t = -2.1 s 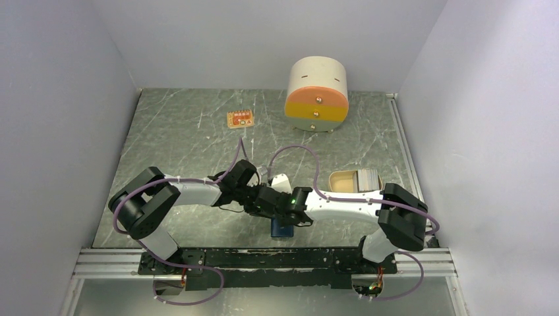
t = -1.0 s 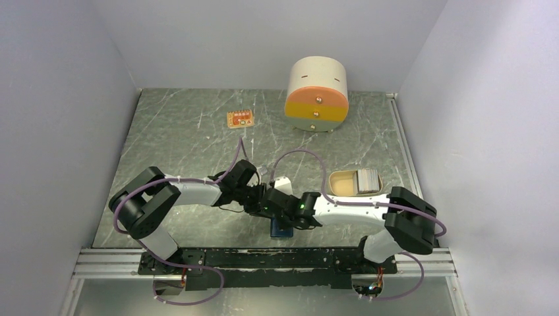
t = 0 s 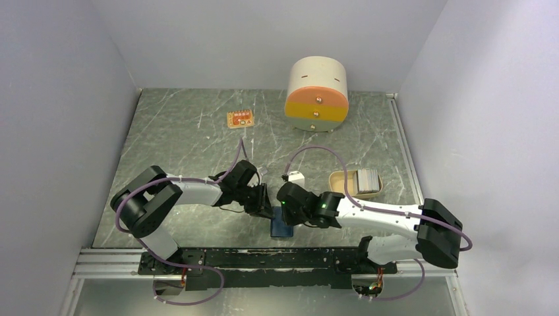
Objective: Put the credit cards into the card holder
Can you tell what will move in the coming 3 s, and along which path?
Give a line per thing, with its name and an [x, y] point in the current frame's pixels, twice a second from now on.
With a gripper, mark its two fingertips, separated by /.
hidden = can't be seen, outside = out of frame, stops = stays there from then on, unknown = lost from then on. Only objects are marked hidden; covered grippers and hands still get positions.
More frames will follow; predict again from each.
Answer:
robot's left gripper: [272, 217]/[275, 216] [272, 217]/[275, 216] [272, 217]/[275, 216] [272, 217]/[275, 216] [272, 217]/[275, 216] [261, 177]/[270, 175] [220, 152]/[242, 150]
robot's right gripper: [283, 218]/[287, 217] [288, 220]/[291, 219] [285, 220]/[288, 220] [284, 220]/[286, 220] [284, 220]/[286, 220] [277, 194]/[289, 192] [296, 170]/[322, 169]

